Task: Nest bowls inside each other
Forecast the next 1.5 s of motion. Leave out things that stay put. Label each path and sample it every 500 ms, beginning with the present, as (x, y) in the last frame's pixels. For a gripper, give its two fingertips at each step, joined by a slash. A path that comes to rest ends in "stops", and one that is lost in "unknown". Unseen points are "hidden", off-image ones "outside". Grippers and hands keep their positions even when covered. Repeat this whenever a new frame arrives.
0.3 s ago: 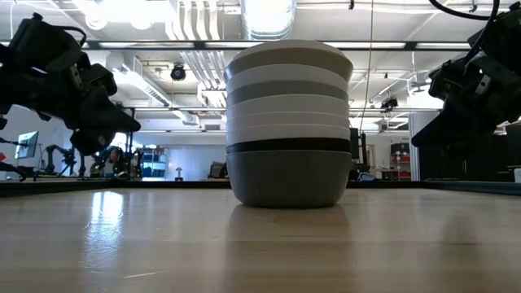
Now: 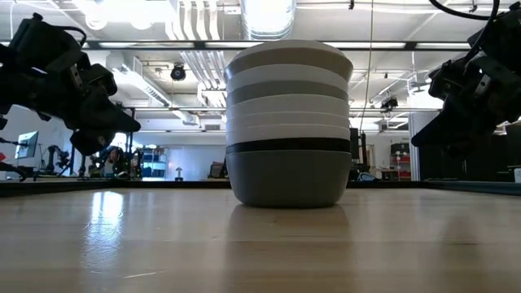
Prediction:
right gripper: (412, 142)/(453, 159) (411, 69)/(444, 122) stops

